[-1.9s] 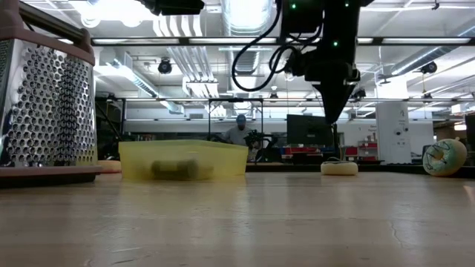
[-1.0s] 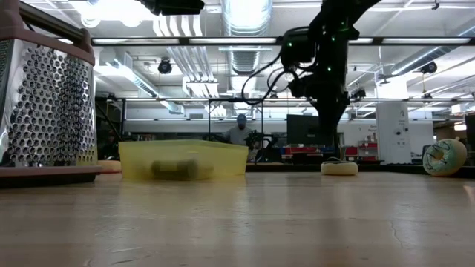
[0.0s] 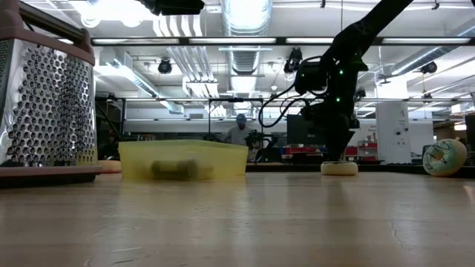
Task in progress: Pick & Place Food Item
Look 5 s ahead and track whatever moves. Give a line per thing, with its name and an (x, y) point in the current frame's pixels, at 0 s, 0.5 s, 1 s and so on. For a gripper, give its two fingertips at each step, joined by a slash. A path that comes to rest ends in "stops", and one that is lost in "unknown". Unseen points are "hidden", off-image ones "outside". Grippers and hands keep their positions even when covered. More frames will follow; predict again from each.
robot's right gripper: (333, 161)/(336, 160) (330, 159)/(336, 159) (330, 155)/(339, 155) (315, 163)/(324, 164) (318, 155)/(325, 155) (318, 155)/(326, 156) (312, 154)/(320, 155) (301, 152)/(319, 154) (307, 153)/(328, 154) (314, 164)/(335, 164) (316, 173)/(337, 172)

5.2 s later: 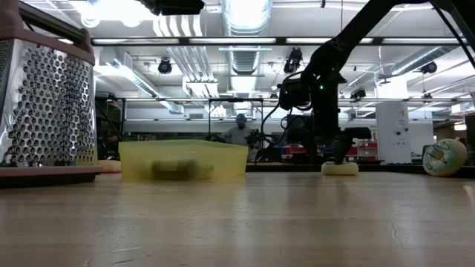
tan toy donut: (340, 168) (339, 168) (339, 168) (337, 168) (333, 164) (324, 159) (297, 144) (280, 110) (277, 69) (274, 27) (272, 9)
robot's right gripper: (317, 173)/(336, 172) (325, 173)/(333, 172) (329, 172)/(332, 172) (327, 171)/(330, 171) (327, 162)/(330, 162) (317, 150)/(319, 150) (292, 144)/(295, 145) (264, 92)/(265, 94) (269, 36)/(268, 39) outside/(286, 3) (288, 1)/(285, 4)

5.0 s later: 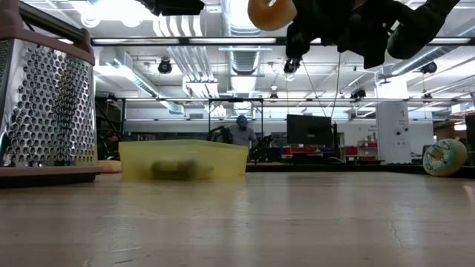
robot's left gripper: (200, 12)/(203, 7) outside outside (236, 13)/(231, 2) (238, 10)/outside (254, 12)/outside (264, 6)/outside outside outside outside outside

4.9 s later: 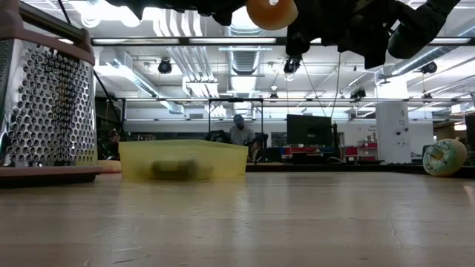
tan toy donut: (272, 7) (272, 7) (273, 6) (272, 6) (257, 6) (221, 3) (185, 1) (110, 0) (16, 0) hidden hidden
metal box grater: (43, 99) (43, 99) (43, 99) (43, 99) (43, 99) (43, 99) (43, 99) (34, 99) (19, 99) (12, 98) (12, 98)
robot's left gripper: outside outside outside outside outside (236, 5)/(235, 3) (180, 1)/outside outside outside outside outside
robot's right gripper: (288, 3)/(285, 5) (289, 1)/(284, 5) outside/(279, 8) outside/(272, 15) outside/(272, 20) outside/(294, 3) outside/(294, 5) outside/(293, 7) outside/(287, 14) (294, 13)/(275, 25) (293, 13)/(275, 25)

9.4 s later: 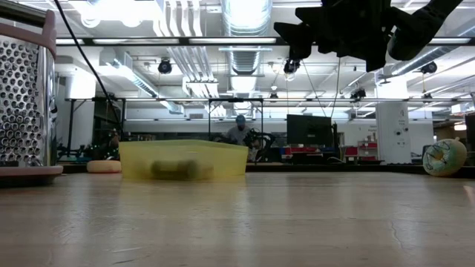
robot's left gripper: outside outside outside outside outside outside outside outside (143, 66)/(154, 59) (137, 100)/(149, 97) (125, 120)/(138, 120)

